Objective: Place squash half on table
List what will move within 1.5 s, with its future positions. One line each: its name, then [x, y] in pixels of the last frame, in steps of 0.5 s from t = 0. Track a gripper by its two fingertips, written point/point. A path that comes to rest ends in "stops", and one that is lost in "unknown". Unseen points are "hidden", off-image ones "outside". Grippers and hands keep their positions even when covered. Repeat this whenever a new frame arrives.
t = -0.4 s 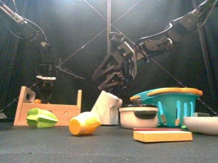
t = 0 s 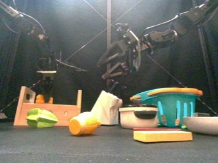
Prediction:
orange squash half: [44, 100] [48, 80] [42, 86] [40, 112]
left gripper: [47, 102]/[48, 99] [49, 80]/[51, 74] [41, 83]/[47, 76] [35, 105]/[48, 103]
right gripper: [97, 66]/[103, 78] [111, 57]/[113, 70] [111, 58]/[115, 72] [111, 62]/[115, 75]

